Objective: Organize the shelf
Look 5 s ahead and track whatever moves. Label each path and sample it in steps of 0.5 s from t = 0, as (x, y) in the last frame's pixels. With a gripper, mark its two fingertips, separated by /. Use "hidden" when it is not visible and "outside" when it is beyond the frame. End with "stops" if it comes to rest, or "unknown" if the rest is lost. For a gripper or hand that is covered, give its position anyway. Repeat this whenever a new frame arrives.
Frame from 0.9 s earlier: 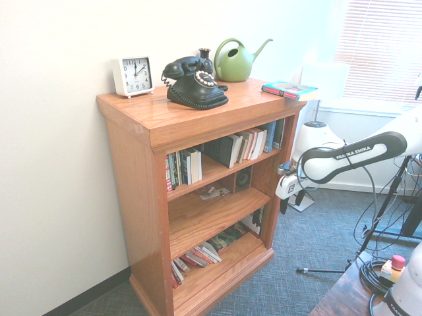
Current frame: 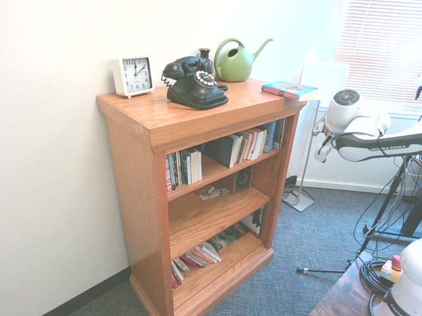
teal and red book: (289, 91) (289, 91) (289, 91) (289, 91) (289, 91) (289, 91) (289, 90) (296, 89) (301, 105) (305, 126) (310, 147)
gripper: (329, 151)/(318, 164) (339, 109)/(331, 128) (322, 87)/(316, 107) (310, 85)/(305, 104) (302, 83)/(298, 102) (301, 83)/(297, 99) (298, 88)/(296, 95) (300, 89)/(299, 92) (329, 97)/(326, 100) (343, 130)/(340, 132) (322, 149)/(319, 151)

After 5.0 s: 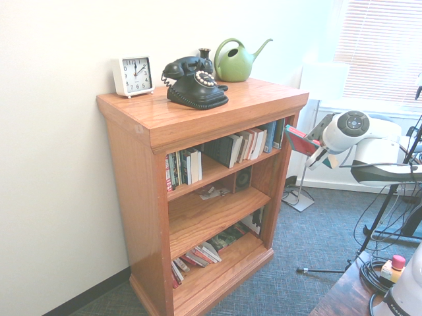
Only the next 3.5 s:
teal and red book: (310, 147) (284, 157) (259, 163) (242, 163) (232, 162) (223, 162) (214, 162) (208, 161)
gripper: (322, 149)/(319, 151) (297, 161)/(294, 164) (269, 167)/(267, 170) (254, 164)/(252, 166) (244, 172)/(242, 174) (232, 165)/(229, 168) (219, 166)/(216, 168) (210, 162)/(208, 164)

